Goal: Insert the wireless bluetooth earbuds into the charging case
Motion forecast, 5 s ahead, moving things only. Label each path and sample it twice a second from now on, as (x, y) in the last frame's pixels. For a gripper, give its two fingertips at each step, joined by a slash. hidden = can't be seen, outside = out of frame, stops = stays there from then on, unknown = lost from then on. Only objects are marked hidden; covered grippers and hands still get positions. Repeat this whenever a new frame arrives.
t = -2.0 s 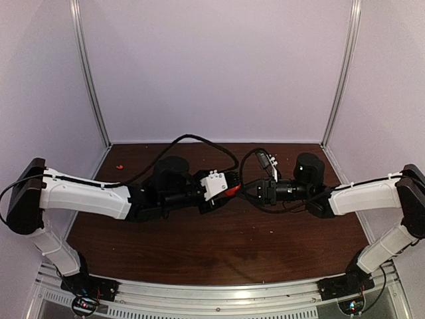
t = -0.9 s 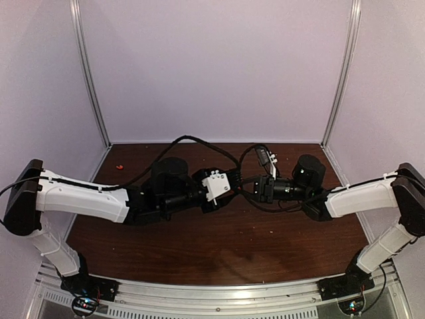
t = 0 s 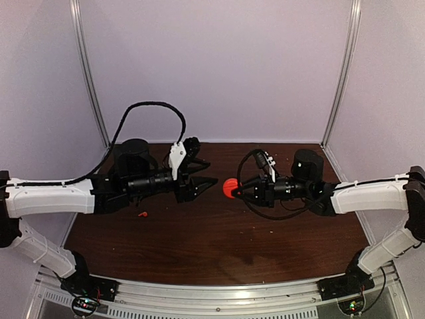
red charging case: (232, 188) (230, 193) (230, 197) (230, 196) (232, 192) stops
robot's left gripper: (210, 165)/(217, 181) (226, 185)/(228, 196) (228, 192)/(229, 196) (229, 190)/(230, 195) (229, 186)/(230, 191) (230, 183)/(230, 188) (230, 183)/(230, 188) (230, 186)/(231, 191) (230, 184)/(231, 191) (224, 174)/(228, 182) (217, 167)/(221, 182)
robot's right gripper: (232, 193)/(232, 190) (230, 200)/(229, 196) (230, 203)/(230, 199) (230, 204)/(229, 194) (228, 206)/(227, 197) (228, 205)/(227, 197) (227, 204)/(227, 197) stops

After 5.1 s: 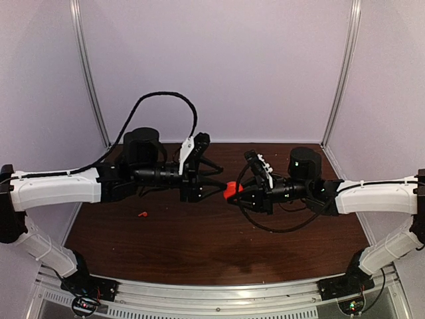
red earbud: hidden hidden hidden hidden hidden (120, 167) (120, 167) (120, 167) (120, 167) (127, 174) (172, 203)
robot's left gripper: (222, 171)/(226, 187) (227, 178)/(231, 192) (224, 174)/(228, 185) (215, 164)/(221, 173) (199, 157)/(206, 165) (137, 148)/(147, 147) (108, 159)/(119, 156) (111, 155)/(121, 153) (116, 163)/(122, 162) (123, 169)/(127, 168) (172, 200)/(175, 201)

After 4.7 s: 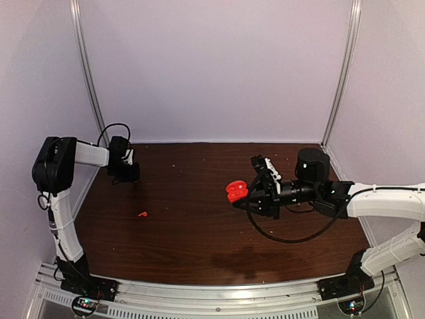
red earbud: (135, 181) (183, 213) (195, 227) stops
red earbud: (143, 214) (143, 214) (143, 214) (143, 214) (143, 214) (144, 215) (148, 217) (148, 217) (147, 218) (149, 216) (160, 197)
robot's left gripper: (136, 179)/(140, 179) (197, 222)/(201, 222) (181, 193)/(190, 195) (145, 204)/(154, 209) (141, 210)/(150, 217) (140, 211)/(148, 216) (147, 216)/(154, 219) (149, 212)/(156, 216) (148, 215)/(153, 219) (149, 216)/(153, 218) (161, 193)/(164, 194)

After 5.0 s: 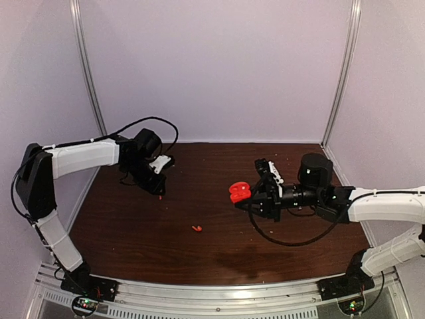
red charging case: (240, 193) (248, 179) (247, 178) (244, 181) (244, 181) (242, 183) (241, 186) (240, 187) (240, 187) (244, 172) (252, 156)
red earbud: (160, 196) (194, 163) (213, 160) (228, 165) (234, 173) (238, 180) (237, 186) (236, 191) (235, 190) (238, 176) (246, 159)
robot's left gripper: (161, 193)/(164, 194) (192, 155)/(194, 158) (214, 153)/(215, 157) (227, 162)/(228, 166) (236, 171)/(236, 176) (238, 178)/(238, 184) (239, 184)/(238, 190) (237, 188)/(236, 197) (232, 176)/(230, 197) (214, 150)/(225, 178) (222, 154)/(238, 173)
robot's right gripper: (235, 205)/(235, 199) (241, 189)/(242, 183) (241, 186)/(242, 179) (237, 192)/(238, 186) (236, 191)/(237, 185) (236, 196)/(235, 189) (234, 200)/(232, 193) (234, 202)/(232, 196) (233, 201)/(232, 195) (236, 180)/(237, 175) (243, 165)/(246, 161)

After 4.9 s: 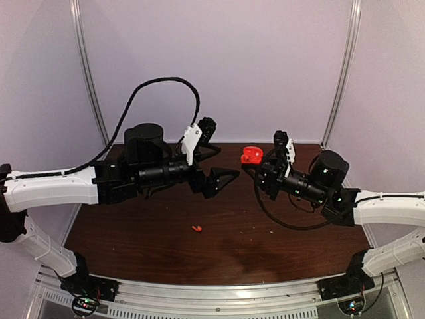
red charging case: (252, 156) (255, 158) (258, 157) (256, 159) (257, 160) (257, 165) (257, 167) (264, 161) (268, 163) stops
red earbud: (246, 159) (248, 160) hidden hidden (250, 161) (250, 165) (251, 169) (258, 163) (262, 164) stops
robot's left gripper: (220, 150)/(238, 173) (232, 152)/(243, 161) (241, 153)/(250, 159) (244, 159)/(251, 163) (245, 161)/(248, 164) (246, 167)/(249, 171) (231, 165)/(240, 179) (197, 172)/(210, 193) (197, 210)/(200, 224) (199, 219)/(202, 230) (199, 223)/(201, 232)
robot's right gripper: (243, 165)/(246, 161) (247, 166)/(251, 162) (249, 166)/(253, 162) (248, 168)/(252, 164) (247, 170)/(252, 165) (248, 176)/(252, 171) (248, 177)/(251, 172) (254, 171)/(256, 167) (259, 173)/(262, 168) stops

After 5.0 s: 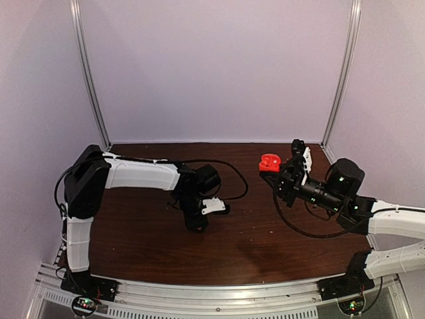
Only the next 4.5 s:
red earbud: hidden (190, 223) (184, 217) stops
robot's left gripper: (199, 224)/(201, 232) (190, 216)/(194, 223) (182, 210)/(187, 215) (176, 214)/(181, 218) (174, 219)/(180, 222) (175, 208)/(181, 211) (178, 208)/(183, 211) (178, 210)/(183, 213) (172, 215)/(176, 218) (174, 201)/(181, 208)

